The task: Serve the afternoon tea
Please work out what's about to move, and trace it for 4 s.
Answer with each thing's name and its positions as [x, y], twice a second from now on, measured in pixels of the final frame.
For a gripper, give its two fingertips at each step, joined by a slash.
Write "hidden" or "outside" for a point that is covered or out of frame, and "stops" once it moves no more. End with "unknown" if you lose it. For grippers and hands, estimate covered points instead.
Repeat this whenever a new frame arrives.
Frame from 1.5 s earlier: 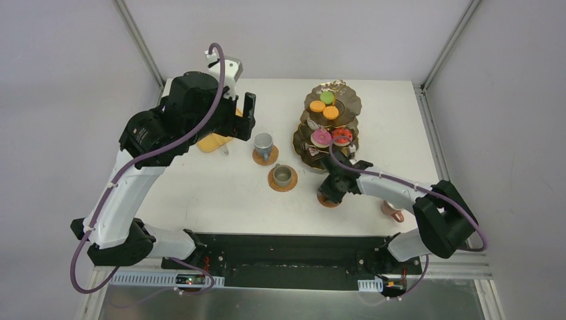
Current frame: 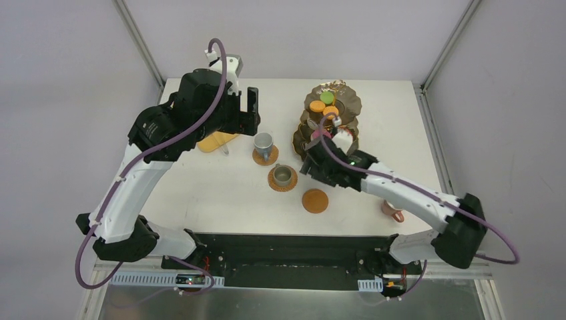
pink mug: [394, 205] [394, 205] [394, 205] [365, 202] [335, 198] [317, 196] stops
robot's left gripper: [229, 113]/[257, 118] [233, 110]/[261, 116] [229, 110]/[258, 117] [224, 109]/[253, 117] [226, 107]/[255, 113] [216, 108]/[247, 110] [216, 110]/[246, 111] [204, 99]/[237, 98] [160, 67]/[197, 62]
robot's right gripper: [305, 169]/[322, 175] [395, 167]/[411, 185] [385, 188]/[392, 197] [366, 178]/[366, 178] [312, 190]/[312, 190] [307, 193]/[307, 193] [307, 194]/[310, 194] [301, 156]/[330, 152] [397, 85]/[429, 93]

